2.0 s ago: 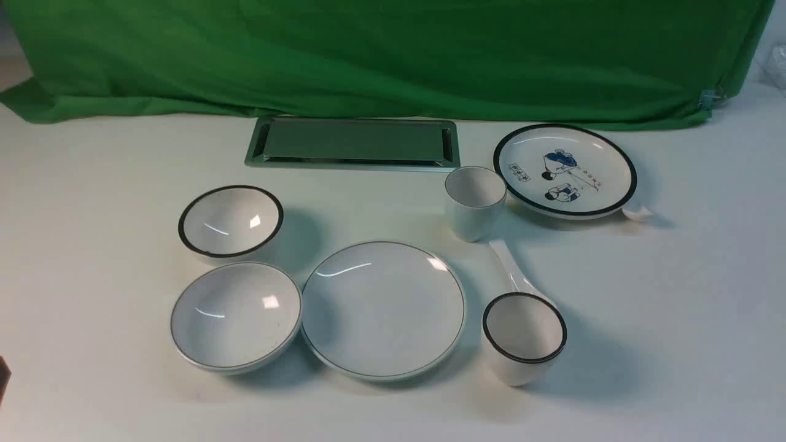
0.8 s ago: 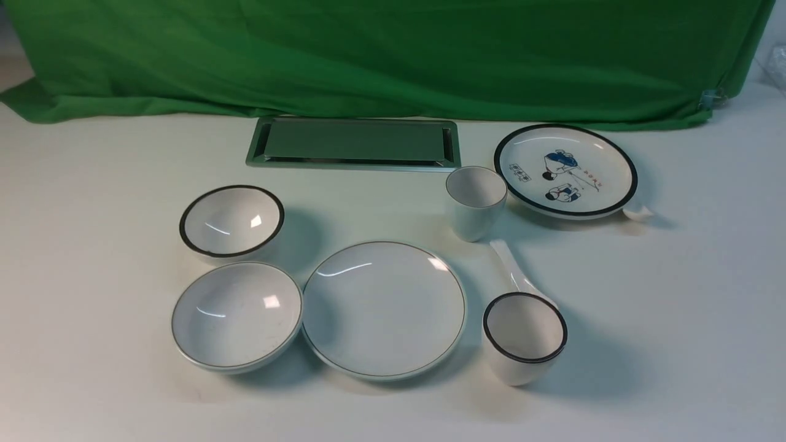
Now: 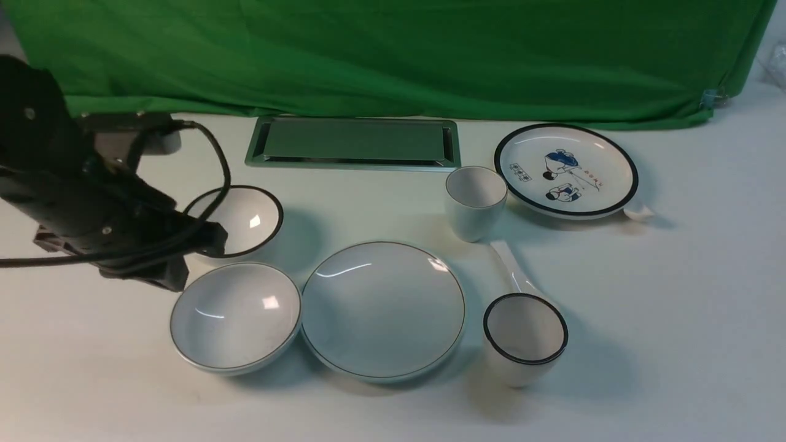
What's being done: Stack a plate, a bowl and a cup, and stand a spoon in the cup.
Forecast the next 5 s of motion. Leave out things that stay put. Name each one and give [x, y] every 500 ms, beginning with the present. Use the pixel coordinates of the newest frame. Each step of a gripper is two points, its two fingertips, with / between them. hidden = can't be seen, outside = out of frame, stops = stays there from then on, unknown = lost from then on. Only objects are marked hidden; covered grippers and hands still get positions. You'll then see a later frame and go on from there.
white bowl with thin rim: [236, 319] [235, 319] [239, 320] [322, 260] [388, 285] stops
white cup with thin rim: [474, 203] [474, 203] [474, 203] [474, 203] [474, 203] [472, 187] [451, 181] [388, 278] stops
robot's left gripper: [178, 275]/[179, 275] [160, 300]/[209, 303] [189, 325]/[206, 325] [251, 248]/[256, 247] [341, 289]/[346, 288] [334, 283]/[367, 278] [240, 167]/[247, 168] [81, 190]/[81, 190] [83, 178]/[84, 178] stops
robot's right gripper: outside [779, 273]/[782, 273] [627, 162]/[640, 161] [517, 156]/[557, 154] [487, 187]/[523, 186] [493, 169]/[501, 169] [464, 167]/[472, 164] [402, 257]/[411, 251] [458, 162]/[495, 144] [480, 258]/[513, 246] [503, 255]/[515, 251]

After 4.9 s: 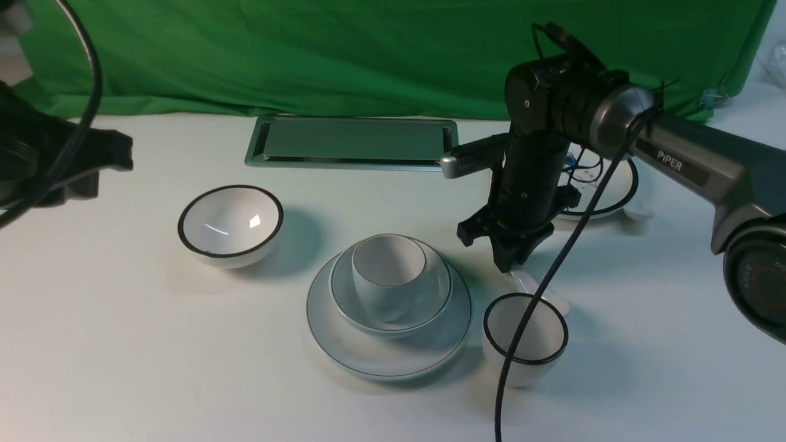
white ceramic spoon: [533, 284] [445, 212] [390, 181] [384, 211] [379, 242] stops
robot's left gripper: [84, 177]/[84, 177] [89, 164]/[90, 164] [87, 147]/[87, 147] [90, 128]/[90, 128] [90, 124]/[91, 124] [79, 135]/[79, 135] outside outside outside outside outside
robot's right gripper: [501, 263]/[513, 258] [469, 94]/[483, 91] [363, 148]/[378, 143] [373, 185]/[387, 178] [401, 174]/[429, 159] outside outside outside outside outside outside

